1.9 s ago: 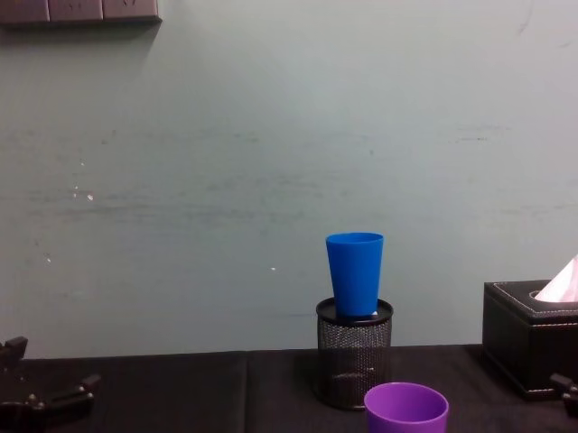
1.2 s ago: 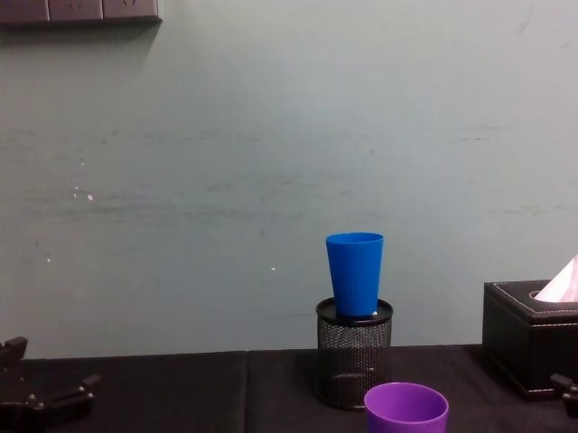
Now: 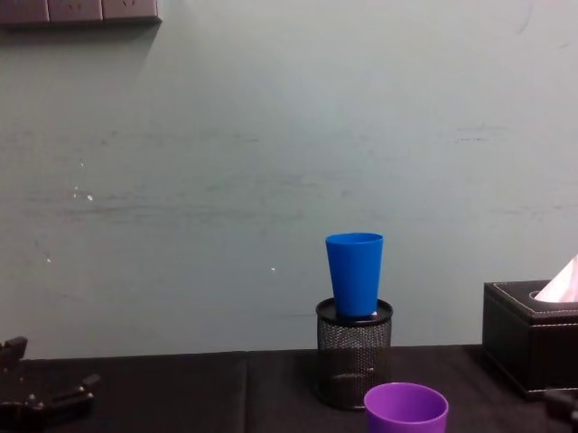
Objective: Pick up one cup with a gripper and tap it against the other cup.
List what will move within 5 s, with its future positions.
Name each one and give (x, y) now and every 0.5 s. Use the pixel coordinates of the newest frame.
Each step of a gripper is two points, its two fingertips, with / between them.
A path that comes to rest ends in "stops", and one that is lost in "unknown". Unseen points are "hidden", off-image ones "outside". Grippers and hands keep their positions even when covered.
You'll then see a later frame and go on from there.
purple cup: (406, 426) (406, 426) (406, 426) (406, 426) (406, 426) (404, 408) (400, 377) (395, 347) (392, 320) (389, 305) (389, 305)
right gripper: (548, 401)/(576, 361) (479, 419)/(517, 391) (421, 431)/(463, 413) (401, 431)/(440, 405) (381, 431)/(417, 397) (371, 410)/(405, 372) (367, 372)/(400, 337) (363, 333)/(395, 301) (360, 303)/(391, 273) (358, 287)/(388, 258) (358, 287)/(388, 258)

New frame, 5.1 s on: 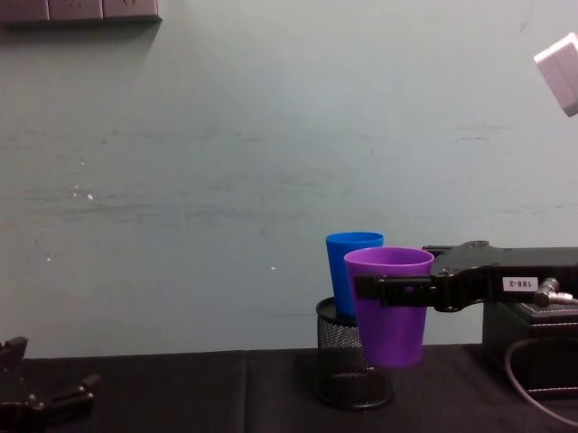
purple cup: (389, 305) (389, 305) (389, 305) (389, 305) (389, 305) (389, 305) (389, 305) (389, 305) (385, 301) (370, 298) (365, 296)
right gripper: (358, 287)/(388, 258) (358, 287)/(388, 258) (358, 287)/(388, 258) (358, 287)/(388, 258) (358, 287)/(388, 258) (358, 287)/(388, 258) (358, 287)/(388, 258) (358, 287)/(388, 258) (354, 282)/(385, 256) (342, 279)/(373, 258) (338, 279)/(367, 258)

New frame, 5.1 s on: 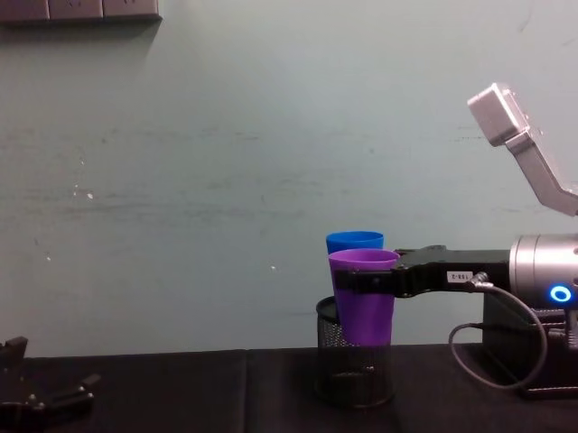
purple cup: (365, 296) (365, 290) (364, 284) (364, 279) stops
right gripper: (338, 280)/(367, 258) (337, 274)/(367, 254) (337, 268)/(367, 250) (336, 262)/(367, 245) stops

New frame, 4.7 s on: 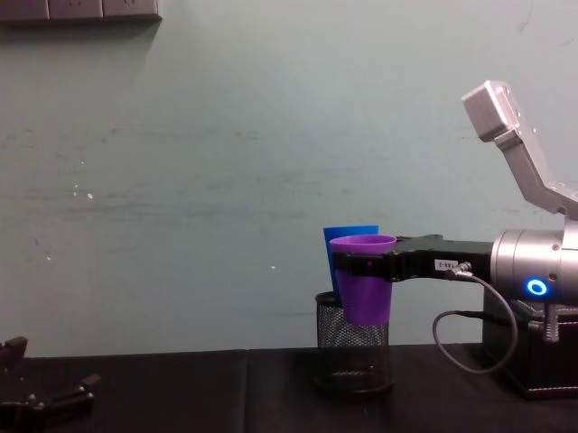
purple cup: (364, 279) (364, 279) (363, 281) (363, 289) (377, 306) (395, 350) (406, 401) (406, 419) (406, 422) (406, 425) (406, 428)
right gripper: (336, 261)/(367, 244) (336, 261)/(367, 244) (334, 262)/(368, 245) (331, 268)/(368, 249) (345, 283)/(381, 260) (359, 329)/(396, 299) (371, 386)/(408, 348) (371, 416)/(407, 376) (369, 422)/(407, 382) (368, 427)/(407, 387) (366, 431)/(406, 392)

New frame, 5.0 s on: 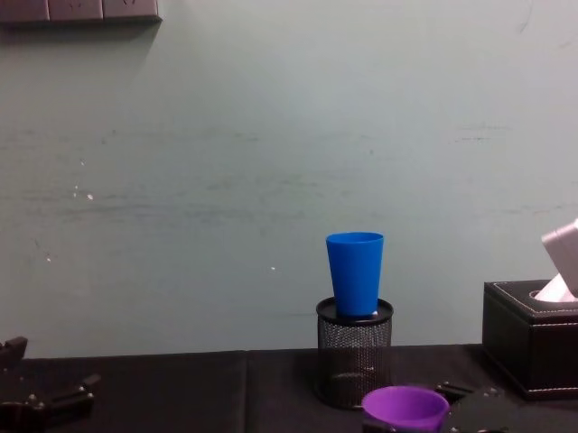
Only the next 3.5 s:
right gripper: (366, 431)/(406, 392) (367, 400)/(413, 362) (367, 367)/(420, 333) (394, 355)/(454, 325) (427, 347)/(495, 322) (459, 339)/(536, 320) (466, 337)/(543, 319) (465, 336)/(542, 318)

